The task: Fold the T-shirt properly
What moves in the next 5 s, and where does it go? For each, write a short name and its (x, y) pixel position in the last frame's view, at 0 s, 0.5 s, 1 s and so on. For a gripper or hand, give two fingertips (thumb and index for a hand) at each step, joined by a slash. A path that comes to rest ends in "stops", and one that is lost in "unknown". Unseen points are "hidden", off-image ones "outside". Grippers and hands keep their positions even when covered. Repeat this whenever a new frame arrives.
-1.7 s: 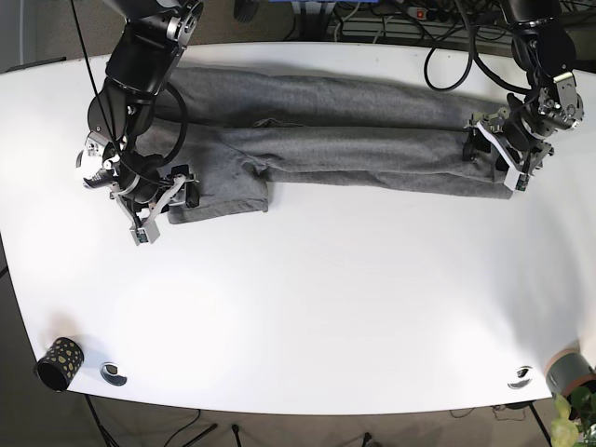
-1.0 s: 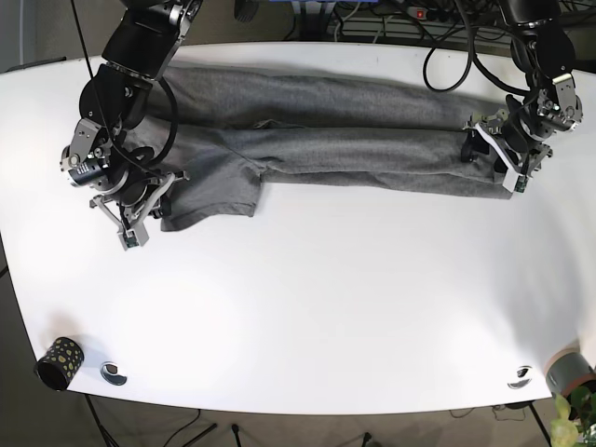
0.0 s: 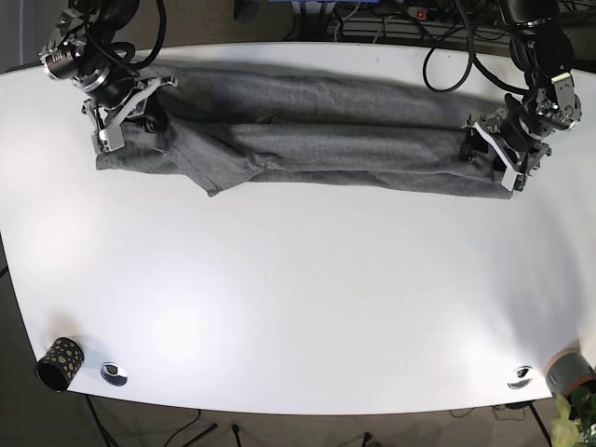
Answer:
grey T-shirt: (298, 130) (297, 130) (297, 129) (296, 129) (296, 161) (297, 179) (298, 187) stops
robot's left gripper: (496, 171)/(467, 162) (498, 172)/(469, 163) (498, 180)/(469, 170) (496, 200)/(464, 189) (484, 183)/(455, 176) (489, 218)/(461, 213) (523, 236)/(492, 231) (551, 202)/(507, 204) (529, 179)/(487, 177) (510, 184)/(473, 186) (493, 183)/(479, 184)
robot's right gripper: (159, 127)/(158, 127) (132, 117)/(131, 117) (145, 111)/(113, 114) (206, 109)/(172, 117) (196, 148)/(163, 155) (184, 182)/(149, 189) (182, 184)/(147, 191) (182, 184)/(147, 191) (183, 184)/(147, 191) (183, 184)/(148, 191) (190, 178)/(154, 185)

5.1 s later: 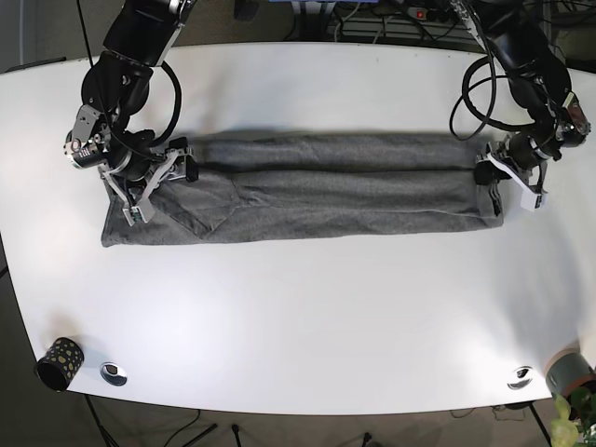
grey T-shirt: (296, 188) (272, 189) (258, 189) (251, 188) (244, 188) stops
robot's left gripper: (486, 181)/(482, 182) (452, 207)/(448, 205) (348, 204)/(344, 200) (312, 205)/(308, 202) (311, 208)/(282, 184) (276, 209)/(247, 174) (368, 233)/(334, 215) (366, 200)/(353, 192) (362, 189)/(351, 182) (372, 206)/(361, 198) (379, 189)/(369, 182)
robot's right gripper: (190, 177)/(155, 184) (190, 179)/(154, 185) (190, 179)/(155, 186) (189, 179)/(154, 185) (190, 181)/(155, 187) (190, 181)/(155, 187) (166, 213)/(128, 218) (109, 227)/(79, 219) (97, 210)/(77, 197) (111, 184)/(91, 171) (148, 195)/(127, 185)

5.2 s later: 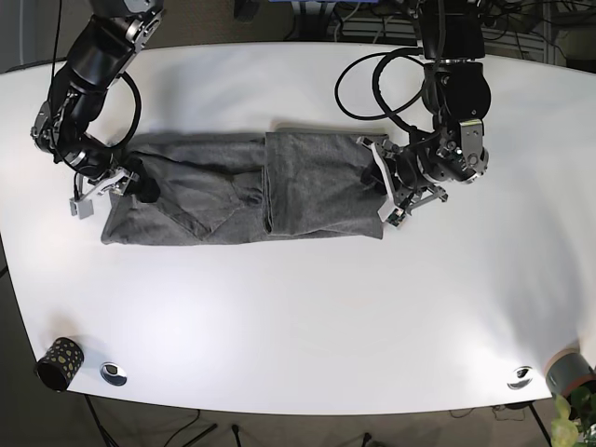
grey T-shirt: (245, 188) (231, 191) (210, 197) (233, 196) (237, 198) (238, 199) (238, 199) stops
robot's left gripper: (378, 190)/(367, 183) (375, 190)/(364, 183) (324, 193)/(314, 187) (313, 196)/(304, 189) (312, 196)/(303, 189) (313, 196)/(303, 190) (321, 211)/(298, 196) (377, 229)/(352, 210) (407, 227)/(382, 209) (382, 239)/(359, 218) (384, 245)/(360, 223)
robot's right gripper: (152, 198)/(134, 191) (121, 204)/(118, 203) (124, 212)/(121, 213) (197, 198)/(193, 200) (238, 215)/(234, 217) (273, 200)/(235, 220) (227, 204)/(186, 224) (232, 187)/(193, 202) (310, 224)/(272, 244) (268, 218)/(229, 241) (297, 151)/(261, 180)

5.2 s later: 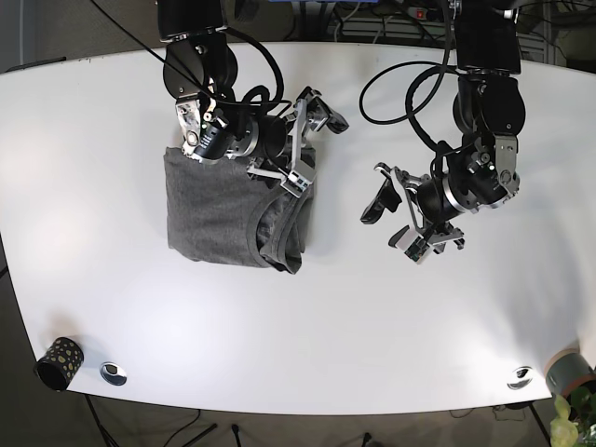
grey T-shirt: (239, 204) (239, 204) (240, 203) (242, 201) (247, 198) (256, 196) (257, 194) (263, 191) (321, 189) (350, 191) (356, 193)
robot's left gripper: (391, 244)/(367, 222) (395, 248)/(371, 225) (304, 228)/(286, 200) (262, 195)/(247, 167) (297, 195)/(283, 169) (345, 247)/(327, 221) (317, 232)/(298, 203) (300, 222)/(280, 195) (322, 242)/(295, 222) (343, 241)/(314, 226) (371, 222)/(333, 207)
robot's right gripper: (336, 133)/(304, 165) (313, 158)/(277, 190) (202, 238)/(177, 248) (189, 254)/(177, 256) (188, 223)/(177, 225) (195, 213)/(183, 218) (172, 225)/(159, 230) (183, 195)/(172, 200) (276, 143)/(265, 152) (273, 166)/(261, 175) (215, 187)/(203, 191)

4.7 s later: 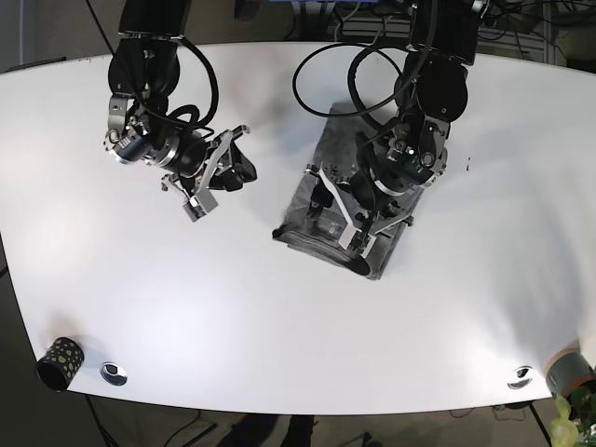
grey T-shirt: (354, 192) (358, 193) (429, 196) (534, 184) (583, 169) stops
robot's left gripper: (348, 237)/(316, 221) (376, 209)/(340, 195) (459, 211)/(424, 202) (576, 180)/(545, 175) outside/(588, 162) outside/(594, 195) (594, 245)/(561, 235) (530, 259)/(493, 250) (477, 242)/(438, 231) (451, 161)/(410, 149) (443, 83)/(401, 70)
robot's right gripper: (247, 180)/(235, 187) (207, 189)/(195, 194) (202, 191)/(189, 195) (199, 191)/(187, 195) (198, 196)/(186, 200) (191, 201)/(179, 205) (171, 223)/(157, 227) (150, 236)/(136, 240) (121, 218)/(107, 220) (128, 152)/(115, 154) (139, 90)/(125, 92)

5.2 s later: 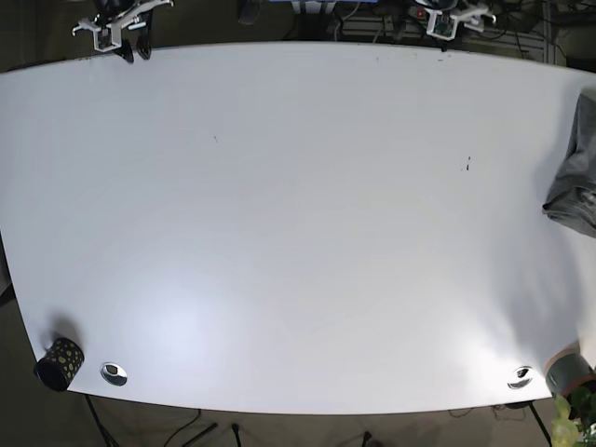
dusty pink T-shirt: hidden hidden (171, 330) (283, 305) (277, 262) (272, 239) (268, 240) stops
hand on the left: outside outside outside (50, 274)/(65, 255) (78, 208)/(93, 196) (125, 168)/(152, 147) (165, 168)/(206, 127) (118, 198)/(150, 159) (73, 245)/(98, 249) (82, 285)/(105, 288) outside
hand on the right: outside outside outside outside outside (143, 340)/(161, 354) (161, 331)/(199, 358) (128, 304)/(165, 328) (14, 263)/(16, 273) outside (41, 388)/(50, 406)
robot's left gripper: (442, 46)/(400, 33) outside outside outside (419, 5)/(389, 2) (417, 13)/(387, 10) (418, 8)/(388, 4) outside outside outside (453, 23)/(411, 16)
robot's right gripper: (142, 60)/(128, 63) outside outside (203, 2)/(192, 1) (208, 8)/(197, 8) (214, 23)/(204, 21) (209, 9)/(199, 8) outside outside outside (148, 13)/(135, 15)

